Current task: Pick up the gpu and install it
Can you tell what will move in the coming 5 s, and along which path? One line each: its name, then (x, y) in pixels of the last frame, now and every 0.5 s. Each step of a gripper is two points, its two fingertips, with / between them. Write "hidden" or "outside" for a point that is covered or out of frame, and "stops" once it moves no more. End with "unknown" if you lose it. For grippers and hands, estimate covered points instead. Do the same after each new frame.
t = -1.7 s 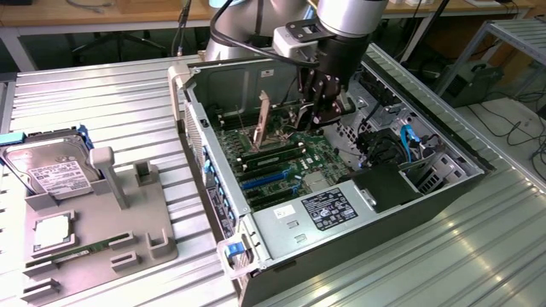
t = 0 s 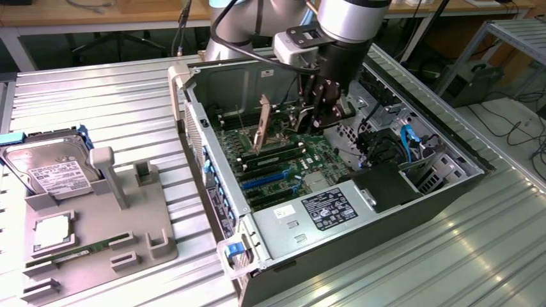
graphics card with metal bracket: (307, 120) (307, 122) (307, 122) (307, 123) (307, 123) (307, 124) (307, 125) (307, 127) (306, 136) (291, 150) (276, 162)
gripper: (307, 123)/(312, 131) (307, 124)/(312, 131) (307, 124)/(312, 132) (307, 125)/(312, 132) (307, 126)/(312, 133) (307, 126)/(312, 134) (307, 127)/(312, 135) (308, 129)/(313, 137) (308, 135)/(313, 143) (289, 153)/(293, 160) (278, 159)/(282, 167)

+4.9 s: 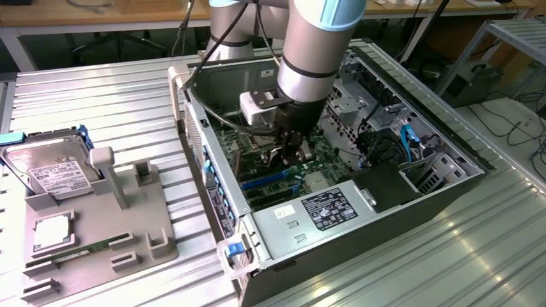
graphics card with metal bracket: (276, 161) (273, 163) (270, 165) (268, 166) (267, 167) (266, 168) stops
gripper: (279, 159)/(283, 166) (276, 161)/(280, 169) (274, 162)/(278, 170) (272, 164)/(276, 171) (271, 165)/(275, 172) stops

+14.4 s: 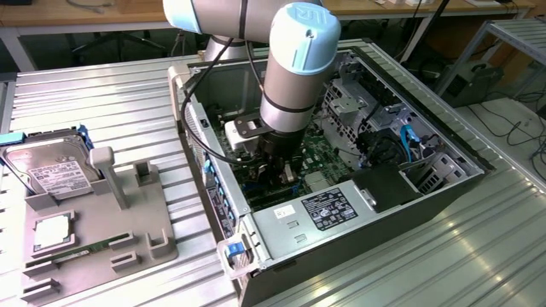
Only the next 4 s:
gripper: (267, 178)/(271, 185) (267, 177)/(271, 185) (267, 174)/(272, 185) (268, 168)/(274, 178) (270, 160)/(276, 171) (272, 152)/(278, 163) (273, 149)/(279, 160) (275, 153)/(276, 155) (276, 154)/(276, 154)

